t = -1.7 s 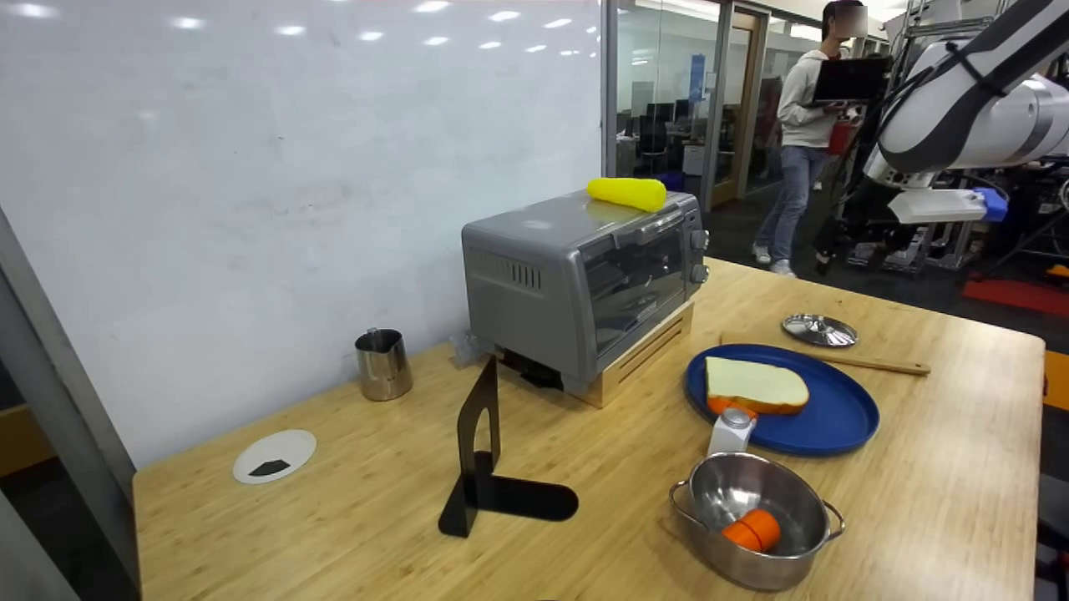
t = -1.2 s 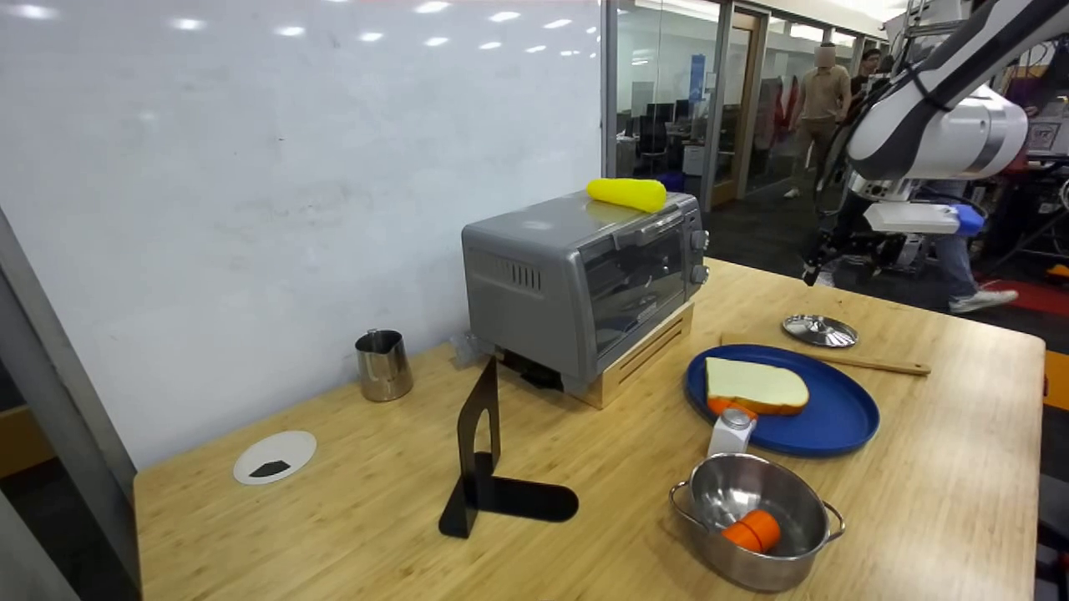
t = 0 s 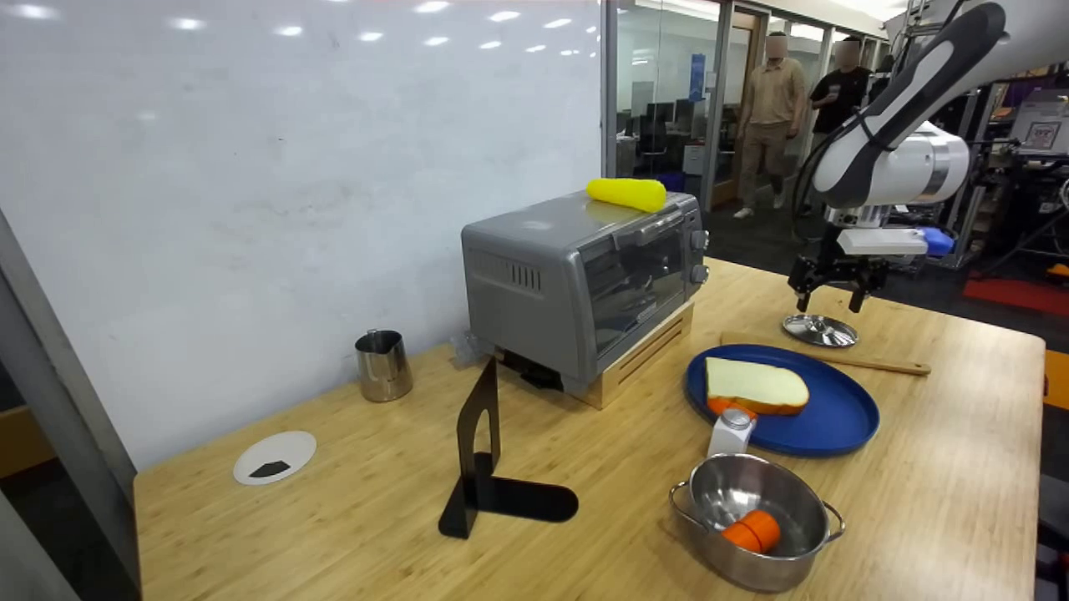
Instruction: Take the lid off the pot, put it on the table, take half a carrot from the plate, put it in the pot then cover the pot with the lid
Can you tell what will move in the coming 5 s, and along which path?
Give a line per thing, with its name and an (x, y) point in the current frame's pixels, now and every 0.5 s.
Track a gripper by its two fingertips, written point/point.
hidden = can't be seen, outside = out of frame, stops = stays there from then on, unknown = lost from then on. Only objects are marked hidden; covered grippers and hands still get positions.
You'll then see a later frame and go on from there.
round steel pot lid: (818, 331) (818, 331) (818, 331) (818, 331) (820, 327) (823, 298) (802, 269) (770, 278) (748, 301) (744, 311) (742, 311)
gripper: (852, 309)/(805, 311) (850, 314)/(803, 315) (837, 320)/(809, 321) (823, 321)/(821, 321) (822, 320)/(821, 320) (821, 291)/(820, 291) (805, 254)/(804, 254) (767, 267)/(766, 268) (744, 291)/(744, 292) (739, 302)/(739, 303) (738, 302)/(739, 303)

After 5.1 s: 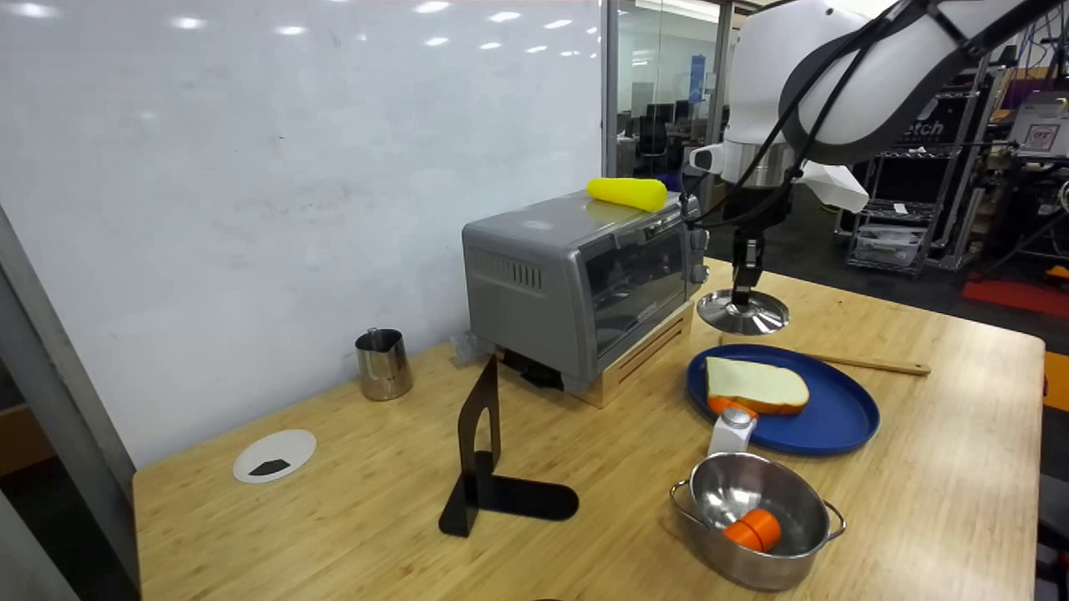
round steel pot lid: (742, 311) (709, 317) (686, 370) (733, 427) (765, 446) (778, 451) (779, 453) (781, 458) (782, 469) (782, 485) (788, 477)
gripper: (738, 302)/(738, 302) (704, 306)/(705, 307) (675, 351)/(676, 352) (723, 417)/(725, 418) (759, 434)/(761, 436) (765, 436)/(768, 437) (765, 436)/(768, 437) (765, 437)/(768, 438) (773, 467)/(775, 468) (769, 471)/(772, 472) (781, 460)/(784, 462)

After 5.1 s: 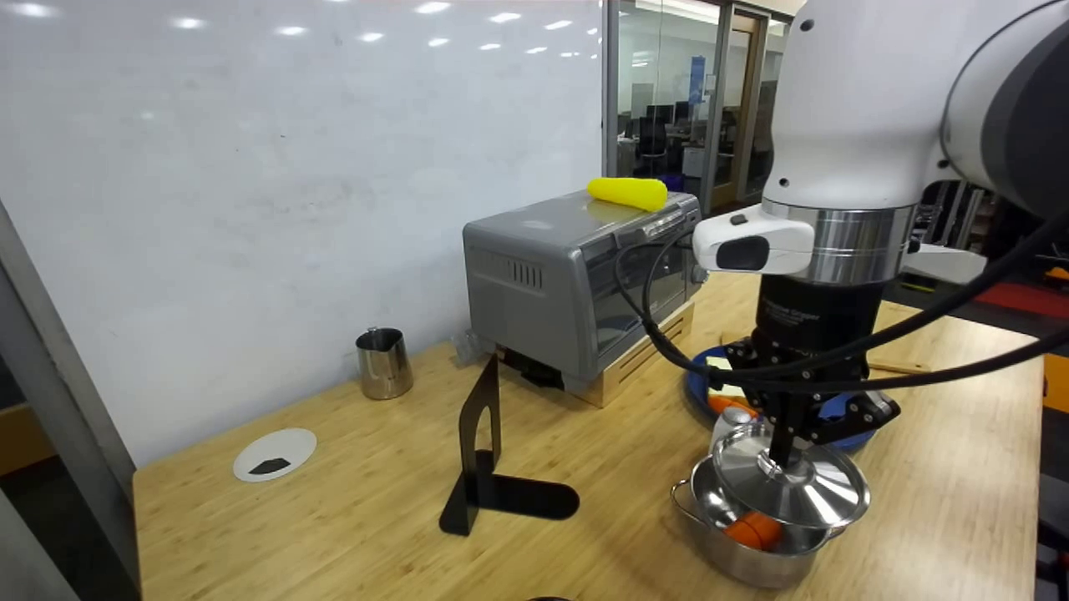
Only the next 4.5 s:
round steel pot lid: (790, 474) (779, 470) (772, 482) (768, 499) (762, 507) stops
gripper: (780, 458)/(783, 460) (770, 451)/(772, 452) (766, 465)/(768, 466) (762, 482)/(764, 483) (755, 491)/(758, 492) (752, 490)/(755, 492) (732, 473)/(779, 505) (727, 410)/(823, 467) (746, 302)/(809, 355) (806, 252)/(837, 293)

